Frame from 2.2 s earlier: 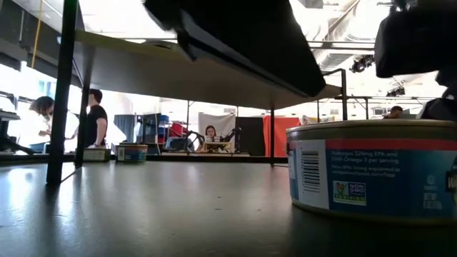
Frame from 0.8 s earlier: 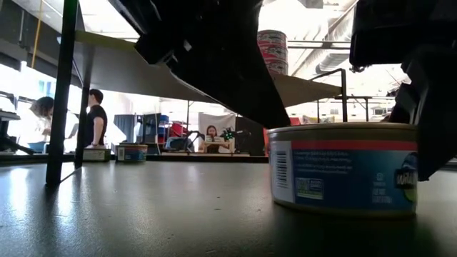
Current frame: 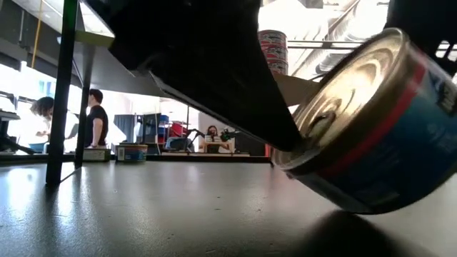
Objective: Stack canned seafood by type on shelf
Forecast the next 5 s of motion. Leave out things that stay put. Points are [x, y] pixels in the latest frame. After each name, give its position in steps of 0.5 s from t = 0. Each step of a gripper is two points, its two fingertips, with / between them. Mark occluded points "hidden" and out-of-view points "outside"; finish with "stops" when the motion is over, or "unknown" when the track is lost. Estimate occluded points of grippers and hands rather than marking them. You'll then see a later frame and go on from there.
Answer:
blue tuna can with red stripe: [373, 124] [437, 123] [451, 123] [451, 123] [442, 122] [423, 125] [408, 128] [400, 130] [397, 130] [393, 131] [393, 131]
left gripper: [298, 146]/[289, 149] [378, 182]/[367, 186] [381, 173]/[370, 178] [386, 185]/[374, 190] [399, 181]/[384, 193] [428, 171]/[409, 181] [443, 146]/[419, 154] [440, 126]/[415, 134] [427, 110]/[403, 120] [414, 94]/[392, 105] outside
right gripper: [428, 136]/[403, 128] outside outside outside outside outside outside outside outside outside [391, 89]/[382, 89]

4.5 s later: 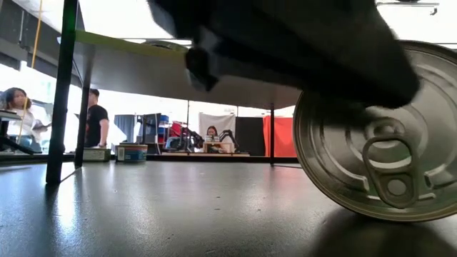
blue tuna can with red stripe: [393, 131] [393, 131] [393, 131] [393, 131] [393, 131] [395, 132] [392, 28] [407, 1] hidden hidden [222, 11]
right gripper: outside [391, 89]/[382, 89] [373, 77]/[359, 81] [388, 8]/[335, 69] [373, 69]/[347, 84] [378, 120]/[353, 118] [396, 6]/[361, 18] outside outside outside [227, 23]/[218, 1]

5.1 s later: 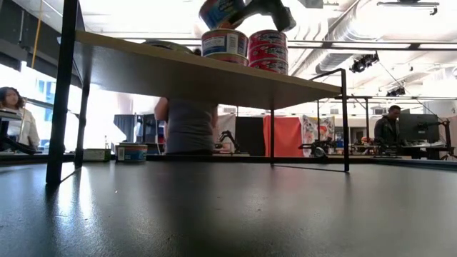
blue tuna can with red stripe: [222, 11] [219, 14] [217, 17] [215, 19] [214, 19] [214, 19] [216, 20] [217, 19] [218, 18] [219, 17] [223, 17]
right gripper: [227, 23]/[218, 1] [226, 26]/[218, 3] [224, 28]/[217, 5] [224, 30]/[216, 6] [224, 30]/[216, 5] [226, 30]/[216, 5] [230, 32]/[218, 4] [232, 32]/[219, 4] [233, 30]/[219, 3] [233, 28]/[220, 1] [239, 31]/[227, 1]

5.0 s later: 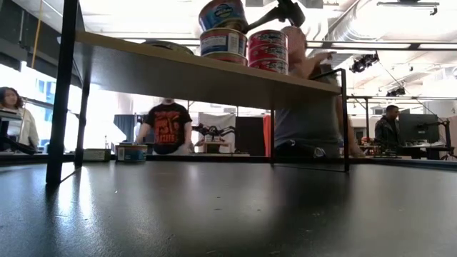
right gripper: [239, 31]/[227, 1] [241, 29]/[230, 1] [240, 24]/[230, 0] [246, 15]/[248, 0] outside outside outside outside outside outside outside

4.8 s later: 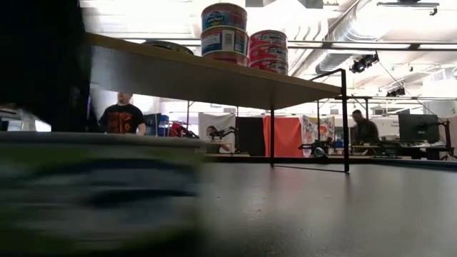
green albacore tuna can: [86, 198] [204, 188] [321, 178] [368, 173] [368, 173] [366, 165] [361, 151] [356, 136] [343, 138] [329, 139] [315, 141]
left gripper: [71, 146]/[93, 139] [188, 116]/[196, 113] [305, 85]/[300, 87] [360, 99]/[350, 102] [369, 100]/[359, 104] [364, 110]/[355, 116] [354, 146]/[344, 151] [344, 181]/[334, 187] [333, 151]/[323, 156] [321, 121]/[312, 125] [310, 91]/[301, 94]
right gripper: outside outside [427, 50]/[418, 46] [419, 115]/[409, 110] [413, 162]/[403, 156] outside outside outside outside outside [343, 121]/[333, 118]

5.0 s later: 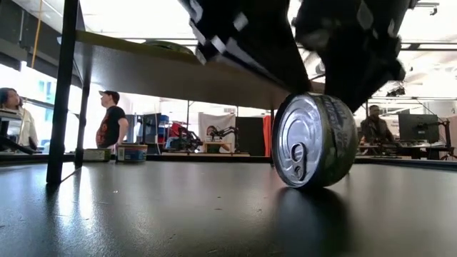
green albacore tuna can: [315, 141] [307, 141] [299, 142] [297, 142] [295, 143] [302, 140] [298, 138] [298, 138] [299, 140] [318, 139] hidden
left gripper: [310, 91]/[301, 94] [315, 89]/[306, 94] [320, 87]/[310, 94] outside outside [220, 9]/[211, 15] [181, 3]/[173, 7] [308, 40]/[256, 55] [329, 125]/[271, 116] [326, 128]/[298, 120] outside
right gripper: [343, 121]/[333, 118] [359, 99]/[350, 96] [375, 77]/[367, 74] [345, 87]/[337, 84] [303, 104]/[295, 101] [304, 97]/[297, 95] outside outside outside outside outside

